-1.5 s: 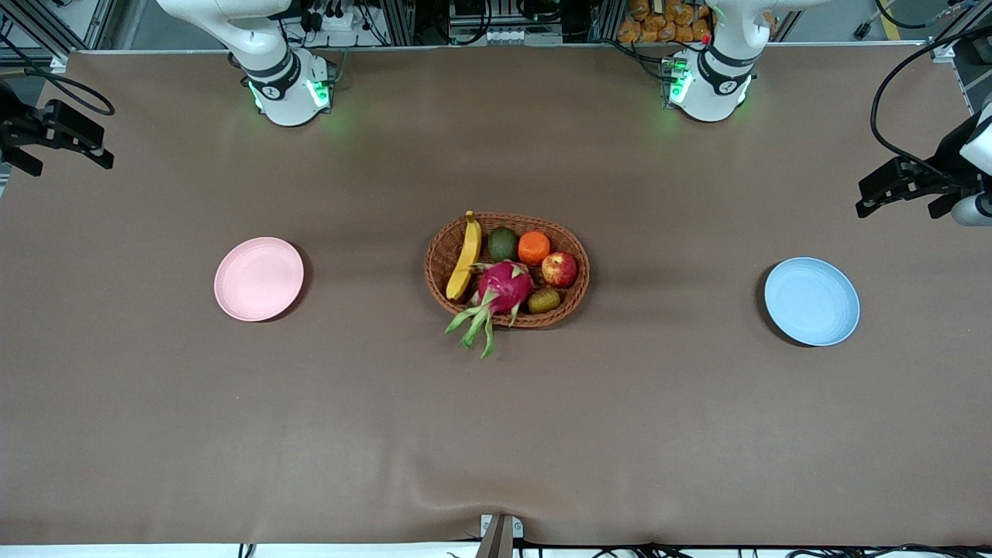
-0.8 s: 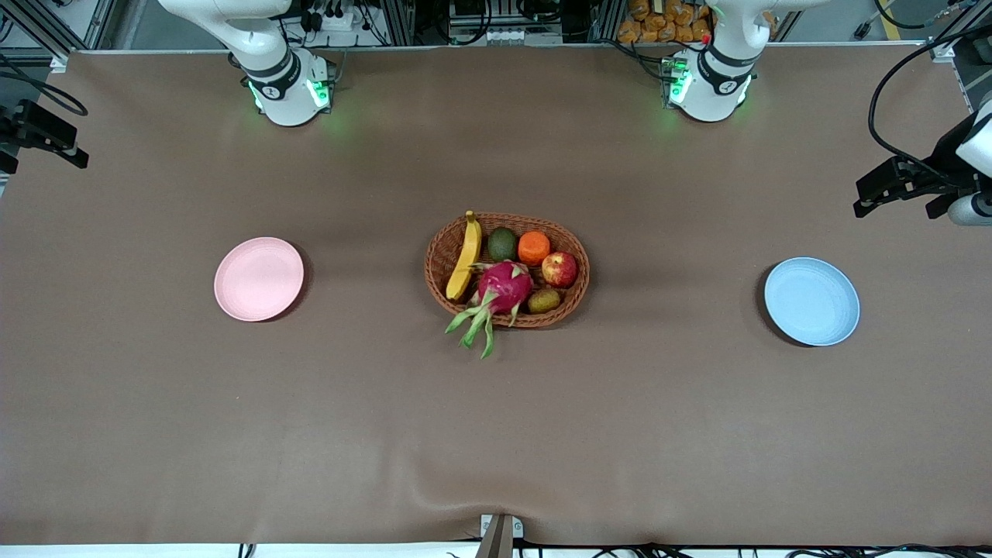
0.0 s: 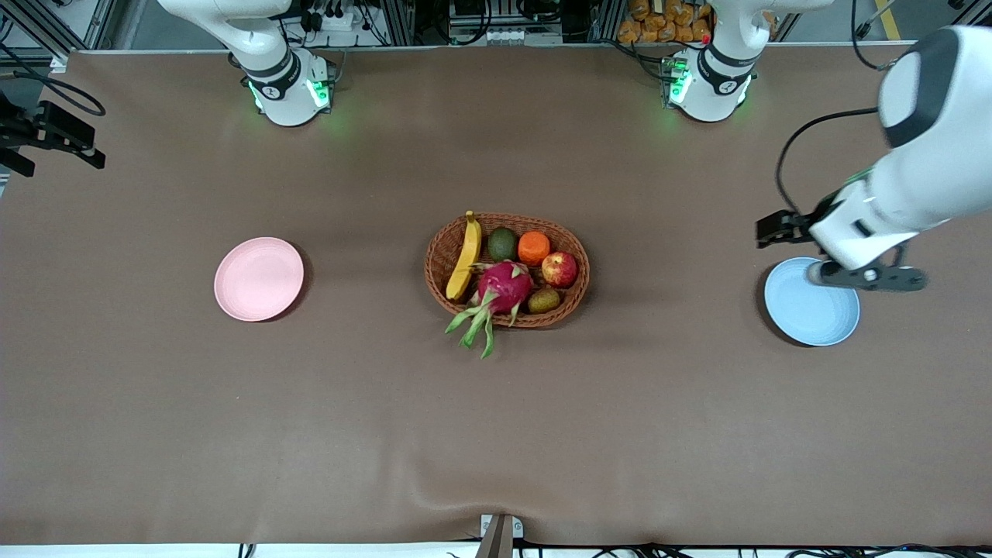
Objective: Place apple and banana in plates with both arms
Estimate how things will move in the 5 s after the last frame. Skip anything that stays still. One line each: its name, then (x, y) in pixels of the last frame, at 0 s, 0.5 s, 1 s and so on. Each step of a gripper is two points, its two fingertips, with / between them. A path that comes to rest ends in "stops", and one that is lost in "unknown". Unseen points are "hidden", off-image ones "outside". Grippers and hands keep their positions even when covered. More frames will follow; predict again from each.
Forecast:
robot's left gripper: (761, 243)/(818, 248) (667, 267)/(719, 269) (630, 274)/(679, 276) (620, 279)/(667, 282) (571, 273)/(615, 273) (551, 269)/(593, 267) (538, 270)/(580, 265) (540, 270)/(580, 266) (544, 271)/(572, 268) (545, 267)/(572, 263) (612, 272)/(643, 270)
robot's right gripper: (37, 171)/(102, 164) (52, 181)/(115, 171) (68, 186)/(131, 174) (99, 206)/(159, 192) (108, 211)/(168, 197) (143, 239)/(200, 224) (157, 240)/(213, 223) stops

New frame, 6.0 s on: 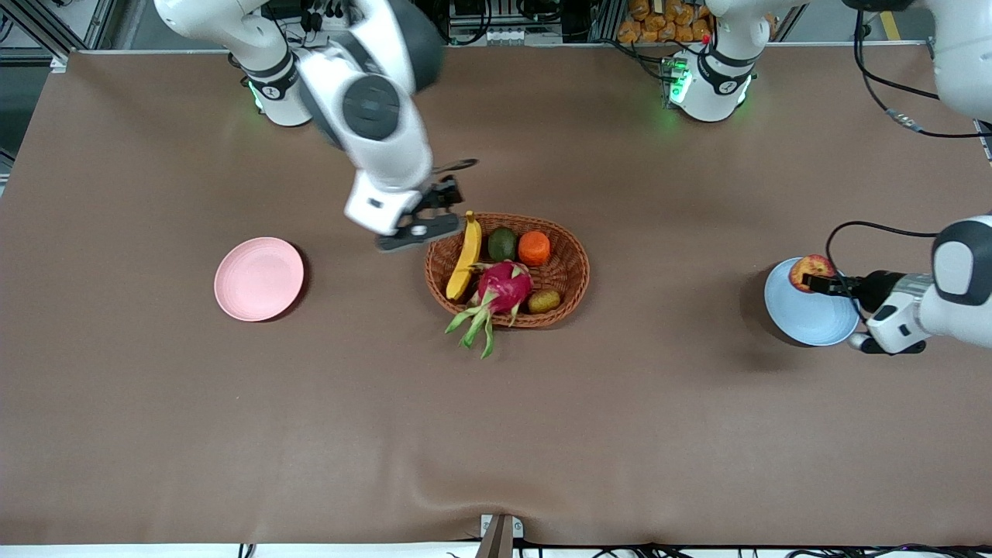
red apple: (811, 274) (818, 273) (828, 284) (819, 293) (819, 302) stops
yellow banana: (465, 257) (465, 257) (465, 257) (465, 257) (465, 257) (466, 257) (446, 262) (383, 276) (280, 301) (247, 295) (239, 280)
robot's left gripper: (804, 279)/(830, 279) (813, 279)/(835, 277) (823, 289)/(847, 287) (814, 296)/(838, 295) (814, 309)/(851, 310) (833, 317)/(877, 320) (840, 316)/(887, 322) (823, 271)/(880, 280) (804, 179)/(870, 186) (807, 167)/(872, 169) (833, 171)/(899, 171)
robot's right gripper: (395, 225)/(443, 211) (432, 223)/(472, 211) (451, 221)/(481, 213) (456, 221)/(481, 216) (459, 221)/(479, 217) (465, 218)/(473, 217) (452, 216)/(460, 215) (397, 220)/(406, 220) (283, 251)/(292, 252) (248, 245)/(256, 245) (237, 235)/(245, 235)

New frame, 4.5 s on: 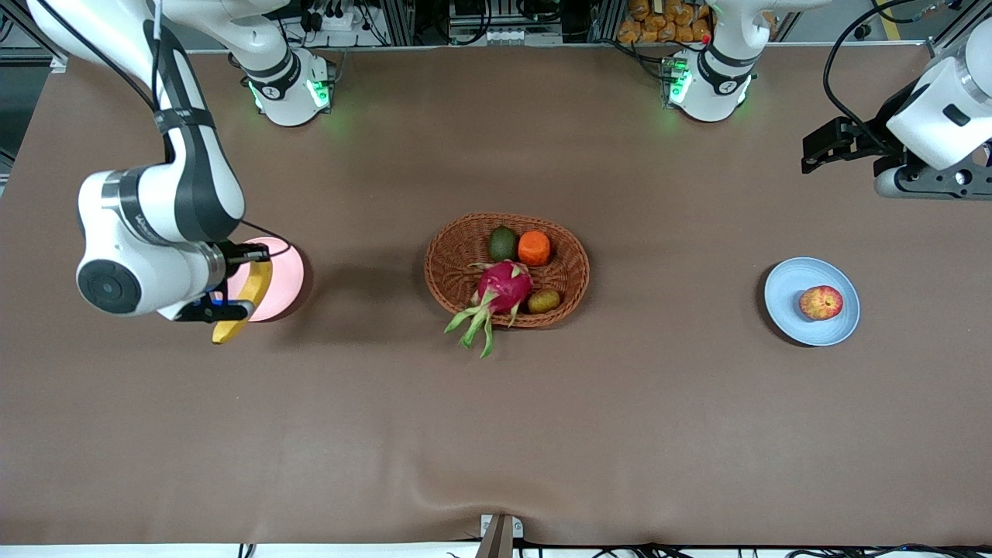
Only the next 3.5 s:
yellow banana: (248, 296) (239, 281) (253, 274) (257, 273) stops
robot's left gripper: (806, 167)/(872, 170) (830, 169)/(896, 169) (846, 177)/(912, 179) stops
robot's right gripper: (249, 247)/(258, 247) (235, 236)/(243, 235) (250, 231)/(258, 231) (254, 231)/(262, 231) (244, 230)/(272, 227) (188, 227)/(235, 221) (106, 220)/(163, 215) (59, 202)/(121, 198)

